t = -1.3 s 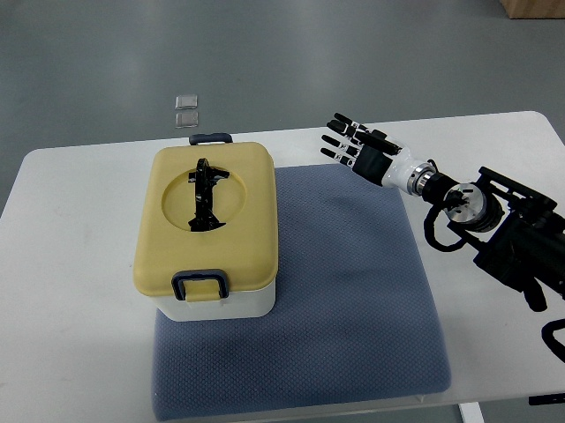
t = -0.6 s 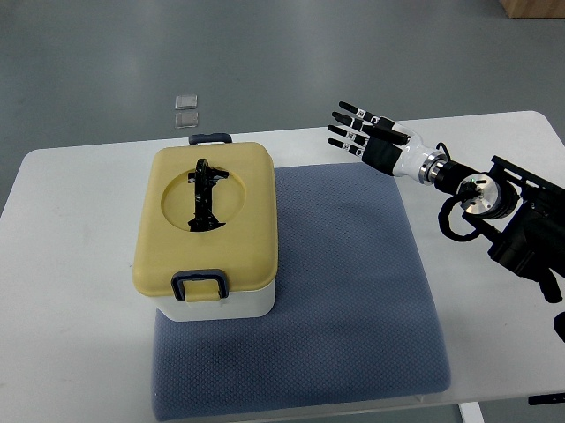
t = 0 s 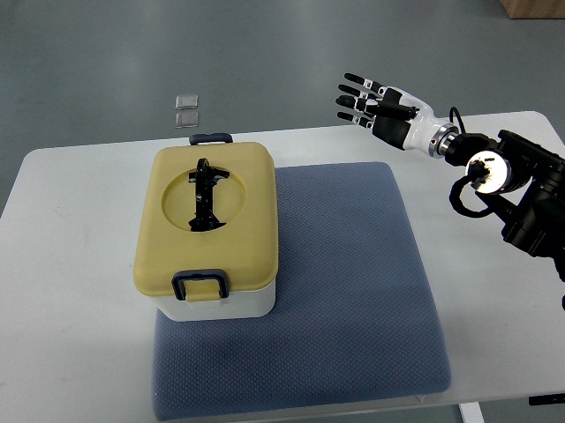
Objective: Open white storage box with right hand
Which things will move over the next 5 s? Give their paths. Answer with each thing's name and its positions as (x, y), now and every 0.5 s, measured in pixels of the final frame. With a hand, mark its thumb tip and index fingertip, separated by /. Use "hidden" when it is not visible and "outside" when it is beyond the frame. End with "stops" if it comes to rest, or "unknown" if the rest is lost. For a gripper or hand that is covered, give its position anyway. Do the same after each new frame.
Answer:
yellow lid with black handle: (207, 218) (207, 218) (207, 218) (207, 218) (207, 218) (207, 218) (207, 218) (207, 218) (207, 219) (201, 205) (206, 175)
white and black robot hand: (368, 109)/(345, 76) (355, 102)/(334, 56) (298, 120)/(259, 44) (271, 148)/(211, 95) (244, 176)/(163, 147) (232, 186)/(145, 166) (224, 190)/(161, 179) (220, 184)/(170, 182) (216, 182)/(181, 183) (209, 166)/(177, 164) (215, 132)/(183, 126)

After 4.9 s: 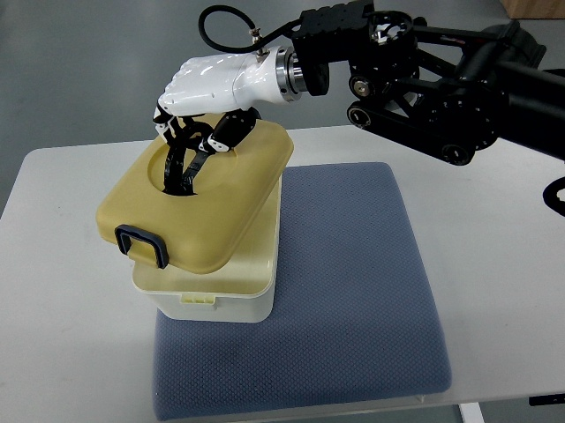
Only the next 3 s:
yellow lid with black handle: (195, 189) (256, 128) (341, 123) (374, 165) (369, 196) (362, 203) (356, 210)
white and black robot hand: (202, 148)/(170, 144) (271, 83)/(241, 71) (360, 84)/(335, 71) (395, 137)/(374, 124) (389, 163)/(366, 147) (391, 135)/(361, 102) (394, 108)/(356, 56)

